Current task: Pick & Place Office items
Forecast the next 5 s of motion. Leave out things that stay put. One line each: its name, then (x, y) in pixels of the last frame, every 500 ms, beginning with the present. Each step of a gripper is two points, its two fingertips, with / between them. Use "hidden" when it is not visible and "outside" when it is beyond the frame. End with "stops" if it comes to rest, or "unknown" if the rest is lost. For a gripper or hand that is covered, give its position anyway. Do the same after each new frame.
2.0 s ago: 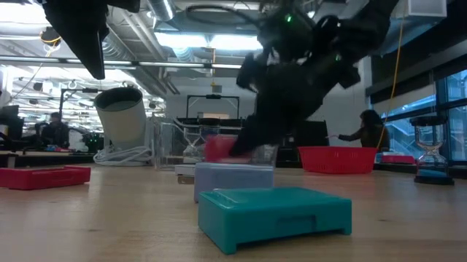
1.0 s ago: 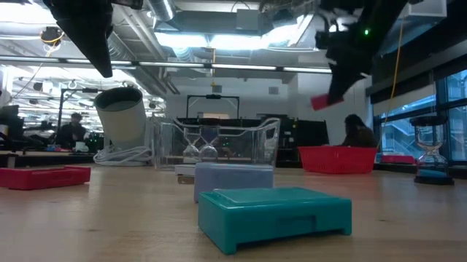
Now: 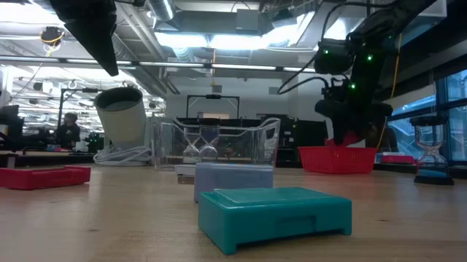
lavender plastic box: (234, 183) (234, 183) (234, 183) (234, 183) (234, 183) (234, 183) (234, 183) (235, 181) (237, 177) (238, 174) (270, 155)
robot's left gripper: (116, 76)/(116, 76) (117, 75)/(117, 76) (117, 75)/(117, 76) (117, 75)/(117, 76) (127, 73)/(126, 72) (118, 74)/(116, 73) (99, 70)/(96, 67) (89, 66)/(84, 61) (90, 66)/(85, 61) (90, 66)/(85, 61) (96, 64)/(91, 61)
robot's right gripper: (338, 147)/(352, 145) (332, 154)/(346, 152) (328, 156)/(342, 154) (318, 151)/(335, 151) (299, 102)/(311, 111) (284, 45)/(271, 69) (245, 76)/(234, 105) (239, 166)/(222, 165) (227, 185)/(216, 178) (230, 186)/(223, 186) (257, 83)/(262, 98)

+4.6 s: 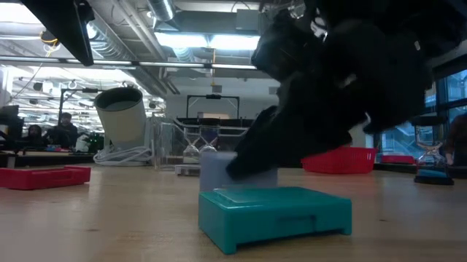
lavender plastic box: (239, 173) (278, 150) (316, 127) (355, 103) (353, 129) (349, 142) hidden hidden hidden hidden hidden
robot's left gripper: (90, 66)/(85, 61) (100, 63)/(96, 60) (112, 62)/(109, 61) (115, 64)/(112, 63) (115, 64)/(112, 63) (114, 64)/(112, 63) (114, 64)/(112, 63) (110, 64)/(105, 61) (24, 15)/outside outside (3, 76)/outside
robot's right gripper: (226, 174)/(223, 176) (276, 79)/(282, 92) (340, 92)/(352, 92) (346, 110)/(361, 106) (345, 136)/(358, 128) (341, 154)/(352, 146) (337, 155)/(350, 147) (334, 138)/(350, 131) (327, 105)/(342, 105) stops

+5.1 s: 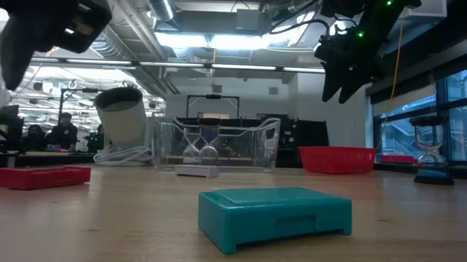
red box with label: hidden hidden hidden (80, 81) hidden hidden hidden hidden hidden hidden (318, 81)
robot's left gripper: (4, 84)/outside (3, 136)/outside outside (131, 43)/(109, 41) outside outside outside outside outside outside outside
robot's right gripper: (325, 103)/(341, 105) (324, 103)/(341, 105) (324, 103)/(341, 105) (323, 100)/(336, 103) (290, 32)/(287, 40) outside outside outside outside outside (324, 89)/(330, 90)

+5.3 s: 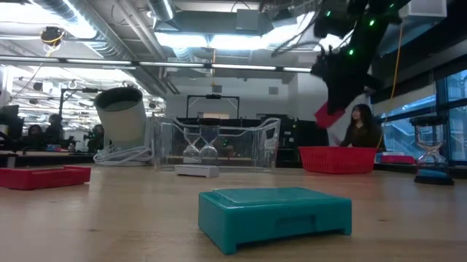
red box with label: (330, 114) (337, 132) (338, 142) (335, 146) (335, 146) (335, 146) (335, 146) (335, 146) hidden hidden (335, 146)
teal plastic box: (274, 218) (274, 218) (274, 218) (274, 218) (274, 218) (274, 218) (274, 218) (274, 218) (274, 218) (267, 216) (277, 151)
robot's left gripper: outside outside outside outside outside (178, 37)/(178, 8) (145, 18)/outside (142, 16)/outside stops
robot's right gripper: (331, 117)/(338, 117) (341, 145)/(349, 142) (341, 145)/(351, 141) (337, 145)/(351, 140) (328, 96)/(341, 101) outside/(290, 13) (292, 61)/(254, 76) (315, 105)/(236, 115) (302, 194)/(214, 178) (283, 245)/(235, 215) (277, 217)/(248, 204)

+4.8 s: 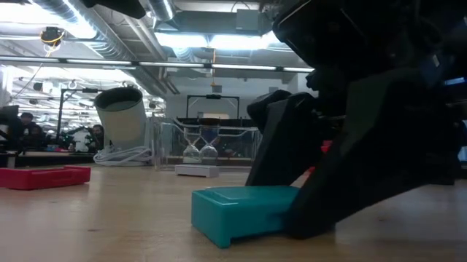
teal plastic box: (262, 214) (298, 56) hidden hidden hidden hidden hidden hidden hidden hidden hidden
flat red case: (44, 178) (44, 178) (44, 178) (44, 178) (44, 178) (44, 178) (44, 178) (44, 178) (44, 178) (40, 177) (49, 162)
robot's left gripper: (143, 15)/outside (146, 15)/outside (169, 29)/(168, 6) (180, 47)/(185, 36) (177, 49)/(181, 39) (170, 54)/(172, 40) (65, 117)/(78, 111) (80, 147)/(100, 137) (63, 178)/(82, 176) (46, 190)/(62, 191) (69, 168)/(76, 167)
robot's right gripper: (272, 240)/(243, 221) (300, 63)/(281, 79) outside outside outside outside outside outside outside outside outside

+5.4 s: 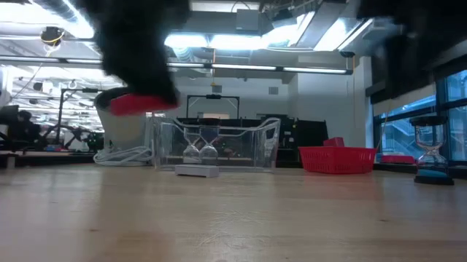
flat red case: (143, 103) (241, 26) hidden hidden hidden hidden hidden hidden hidden (309, 9) (457, 9)
robot's left gripper: (166, 109)/(173, 104) (251, 27)/(262, 17) outside outside outside outside outside outside outside outside (254, 2)/outside
robot's right gripper: (411, 82)/(391, 102) (317, 7)/(309, 34) outside outside outside outside outside outside outside (300, 21)/(300, 27) outside

